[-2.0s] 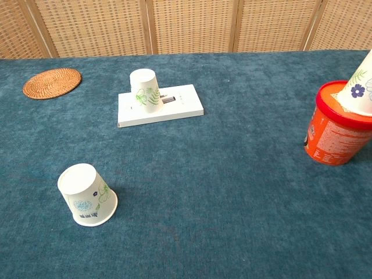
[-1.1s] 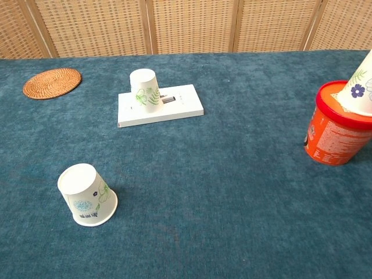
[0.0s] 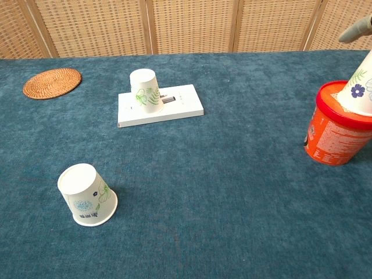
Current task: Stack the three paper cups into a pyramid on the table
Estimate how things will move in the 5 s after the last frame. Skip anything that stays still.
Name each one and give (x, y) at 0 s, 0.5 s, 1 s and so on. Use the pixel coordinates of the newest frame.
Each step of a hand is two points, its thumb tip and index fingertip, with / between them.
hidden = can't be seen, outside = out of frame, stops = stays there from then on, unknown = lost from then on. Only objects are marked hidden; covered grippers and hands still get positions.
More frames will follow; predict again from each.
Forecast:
paper cup with blue flower: (366, 84) (369, 88) (369, 84) (341, 82) (285, 88) (245, 102) (235, 118) (229, 124) (226, 128) (227, 134) (228, 143)
right robot hand: (371, 78)/(340, 40) (371, 80)/(347, 60) (366, 76)/(339, 60) (329, 76)/(298, 61) (269, 84)/(240, 70) (224, 101)/(202, 86) (217, 117)/(199, 103) (214, 123)/(198, 109) (213, 127)/(197, 112) (219, 131)/(197, 108) (226, 128)/(194, 89)

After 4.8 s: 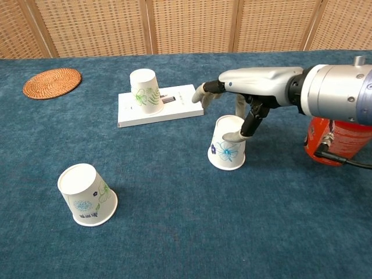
paper cup with blue dandelion: (88, 195) (88, 195) (88, 195) (88, 195) (88, 195) (88, 195) (88, 195) (86, 195) (87, 184) (104, 159) (136, 146)
left robot hand: outside outside outside outside outside (46, 201)/(94, 139) (80, 212)/(120, 164) (89, 209)/(116, 178) (97, 196)/(116, 174) (114, 169)/(131, 148) (146, 156)/(161, 136)
right robot hand: (224, 137)/(194, 101) (230, 113)/(195, 71) (270, 55)/(238, 6) (345, 38)/(331, 0) outside outside outside outside outside outside outside

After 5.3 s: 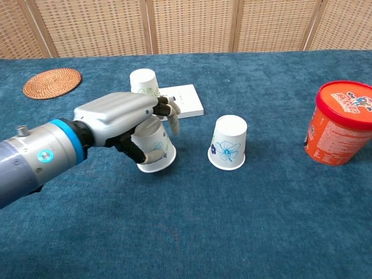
paper cup with blue dandelion: (153, 144) (170, 148) (169, 149) (169, 149) (169, 149) (169, 149) (170, 149) (176, 147) (189, 145) (194, 145) (195, 145)
left robot hand: (163, 153)/(176, 133) (180, 156)/(198, 124) (165, 148)/(191, 106) (110, 145)/(142, 105) (128, 157)/(159, 106) (161, 156)/(185, 116) (170, 153)/(187, 128) (179, 148)/(192, 127) (191, 146)/(203, 124) (196, 147)/(209, 124) (194, 143)/(209, 116)

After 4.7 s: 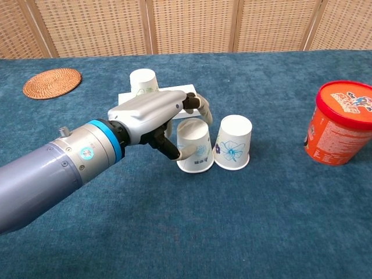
paper cup with green leaves: (146, 91) (146, 91) (146, 91) (146, 91) (146, 91) (146, 91) (145, 94) (146, 89) (167, 82) (201, 83) (214, 99)
left robot hand: (195, 148)/(210, 124) (192, 140)/(208, 112) (145, 103)/(171, 57) (113, 87)/(142, 41) (114, 89)/(138, 50) (129, 94)/(149, 63) (137, 99)/(153, 76) (139, 94)/(155, 73) (159, 87)/(178, 64) (190, 88)/(215, 62) (205, 105)/(230, 80)

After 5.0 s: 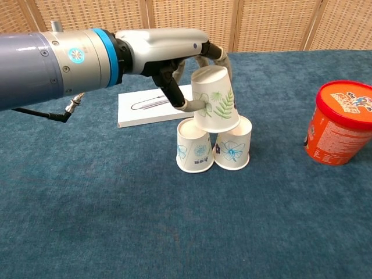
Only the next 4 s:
paper cup with green leaves: (214, 99) (214, 105) (218, 103) (219, 107) stops
left robot hand: (205, 105)/(230, 80) (205, 110)/(231, 86) (207, 109)/(236, 82) (208, 108)/(239, 76) (196, 100)/(231, 60) (155, 89)/(196, 39) (65, 79)/(112, 16) outside outside

